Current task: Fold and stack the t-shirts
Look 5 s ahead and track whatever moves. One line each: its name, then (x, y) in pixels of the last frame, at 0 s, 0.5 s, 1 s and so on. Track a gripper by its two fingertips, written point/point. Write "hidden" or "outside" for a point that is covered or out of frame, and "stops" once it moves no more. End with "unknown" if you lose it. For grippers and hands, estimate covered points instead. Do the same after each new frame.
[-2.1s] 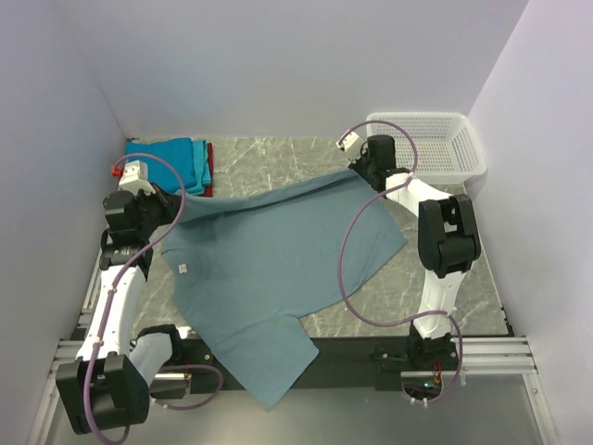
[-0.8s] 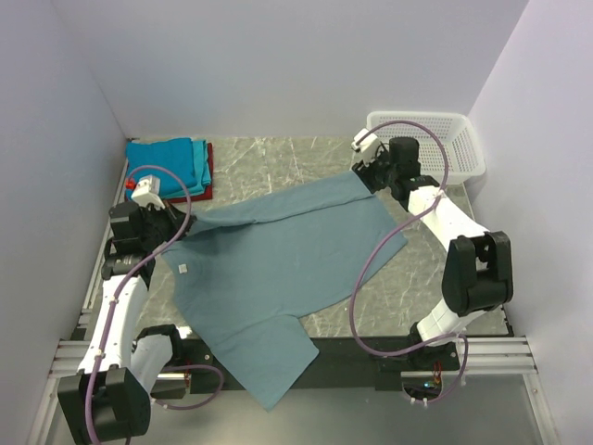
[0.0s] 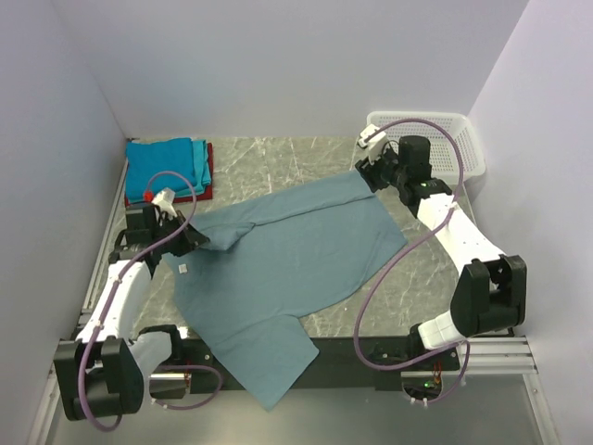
robot's left gripper: (209, 240)/(209, 240) (209, 261)/(224, 251) (206, 243)/(222, 232) (210, 246)/(224, 238) (219, 246)/(223, 244) (230, 242)/(231, 242) (244, 253)/(256, 252) (247, 231)/(261, 233) (254, 236)/(259, 236) (257, 247)/(266, 247) (208, 201)/(236, 198)
robot's right gripper: (362, 174)/(375, 162) (363, 174)/(376, 161) (346, 192)/(358, 179) (345, 203)/(355, 190) (349, 204)/(359, 191) (350, 204)/(360, 191) (352, 203)/(362, 190) (353, 203)/(363, 190) (353, 205)/(363, 192) (353, 206)/(363, 193) (353, 214)/(361, 200)

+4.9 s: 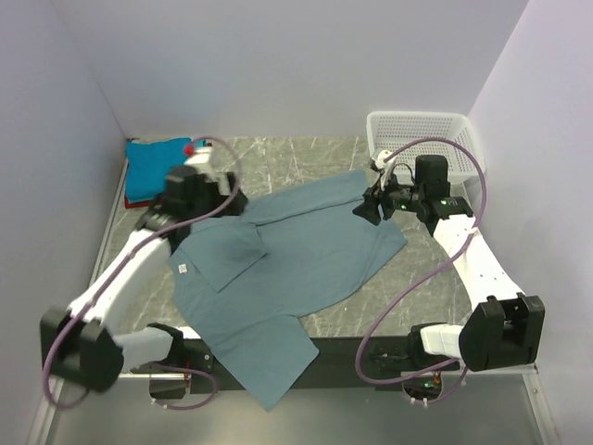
grey-blue t-shirt: (273, 271) (273, 271) (273, 271) (273, 271) (273, 271) (273, 270) (271, 267) (268, 262) stops
robot's left gripper: (218, 201)/(247, 200) (236, 227)/(255, 232) (238, 218)/(259, 234) (213, 222)/(219, 220) (199, 213)/(199, 213) (199, 230)/(199, 230) (198, 220)/(199, 220) (193, 213)/(193, 213) (187, 195)/(193, 191) (223, 193)/(245, 192) (272, 326)/(282, 339)
robot's right gripper: (353, 210)/(362, 197) (357, 264)/(354, 242) (325, 292)/(314, 270) (331, 230)/(332, 228) (333, 183)/(333, 183) (341, 193)/(341, 193) (336, 187)/(336, 187) (333, 180)/(333, 180) (333, 172)/(333, 172) (330, 186)/(335, 172) (364, 219)/(371, 208)

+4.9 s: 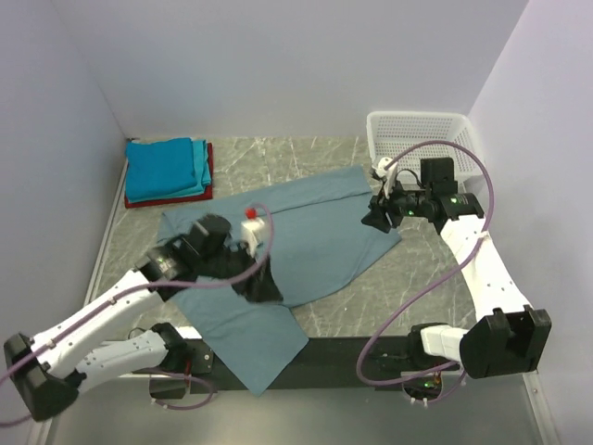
grey-blue t-shirt: (267, 261) (267, 261) (267, 261) (267, 261) (267, 260) (270, 251) (271, 246) stops
robot's left gripper: (270, 286)/(283, 298) (253, 397)/(262, 413) (261, 388)/(269, 399) (252, 389)/(258, 398) (253, 388)/(254, 389) (272, 316)/(272, 316) (262, 290)/(262, 290) (262, 291)/(262, 291) (265, 286)/(265, 286) stops
robot's right gripper: (361, 220)/(368, 208) (364, 221)/(371, 210) (364, 223)/(371, 213) (366, 224)/(373, 213) (367, 225)/(373, 214) (368, 225)/(375, 215) (382, 253)/(383, 236) (376, 228)/(371, 214) (382, 232)/(377, 221) (377, 231)/(375, 227) (378, 234)/(377, 231)

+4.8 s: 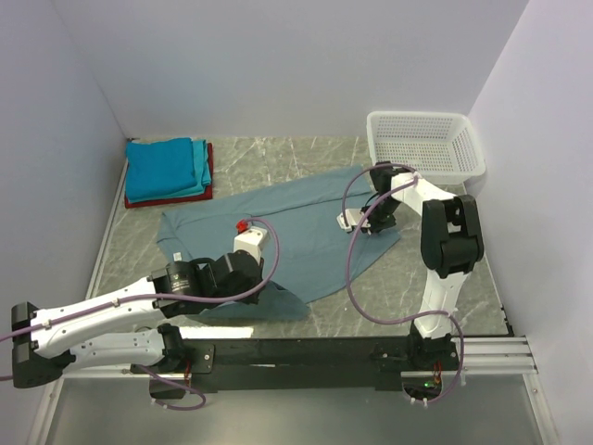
robot's right gripper: (377, 232)/(377, 232) (379, 236)/(376, 229) (379, 236)/(374, 226) (377, 233)/(376, 231) (378, 234)/(377, 232) (376, 237)/(375, 236) (384, 233)/(384, 233) (397, 259)/(397, 259) (402, 264)/(402, 264) (402, 260)/(402, 260) (399, 255)/(399, 255)

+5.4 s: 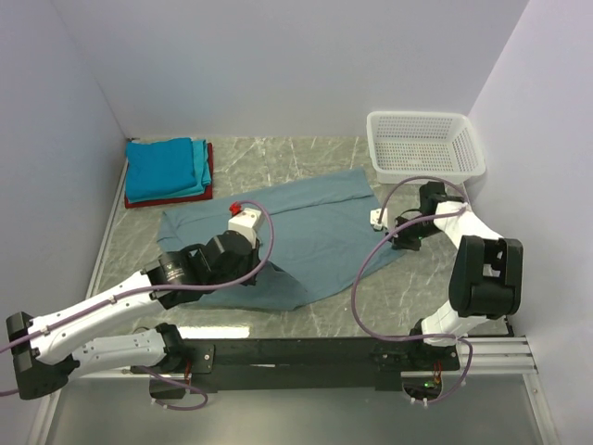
grey-blue t-shirt: (274, 242) (274, 240) (273, 238) (271, 236) (270, 233) (269, 232) stops
robot's left gripper: (262, 265)/(262, 265) (251, 247)/(251, 247) (241, 245)/(241, 245) (234, 237)/(234, 237) (218, 224)/(218, 224) (205, 209)/(205, 209) (197, 207)/(197, 207) (197, 204)/(197, 204) (195, 202)/(195, 202) (198, 203)/(198, 203) (202, 201)/(202, 201)
robot's right gripper: (393, 248)/(393, 248) (383, 236)/(383, 236) (378, 223)/(378, 223) (375, 217)/(375, 217) (375, 209)/(375, 209) (377, 202)/(377, 202) (378, 202)/(378, 202) (376, 199)/(376, 199) (375, 197)/(375, 197) (371, 199)/(376, 193) (360, 192)/(368, 183)

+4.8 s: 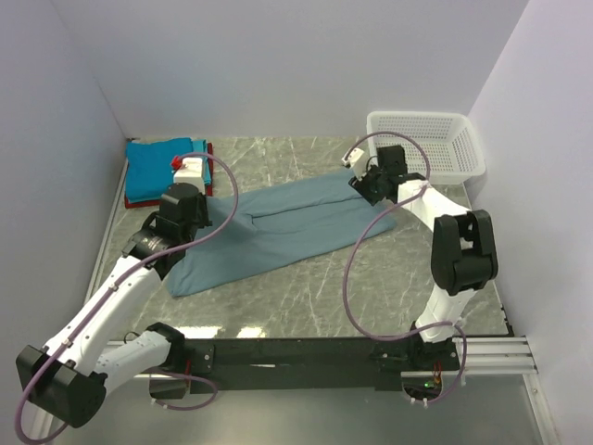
robot's left gripper: (201, 203)/(201, 203) (206, 195)/(206, 195) (204, 186)/(204, 186) (198, 177)/(198, 177) (195, 177)/(195, 177) (198, 183)/(198, 183) (203, 208)/(203, 208) (225, 236)/(225, 236) (223, 265)/(238, 261) (213, 231)/(228, 226) (220, 240)/(228, 237)
robot's right gripper: (364, 196)/(371, 186) (357, 193)/(364, 184) (355, 198)/(362, 189) (353, 200)/(360, 191) (352, 201)/(359, 191) (353, 201)/(360, 192) (350, 208)/(356, 198) stops

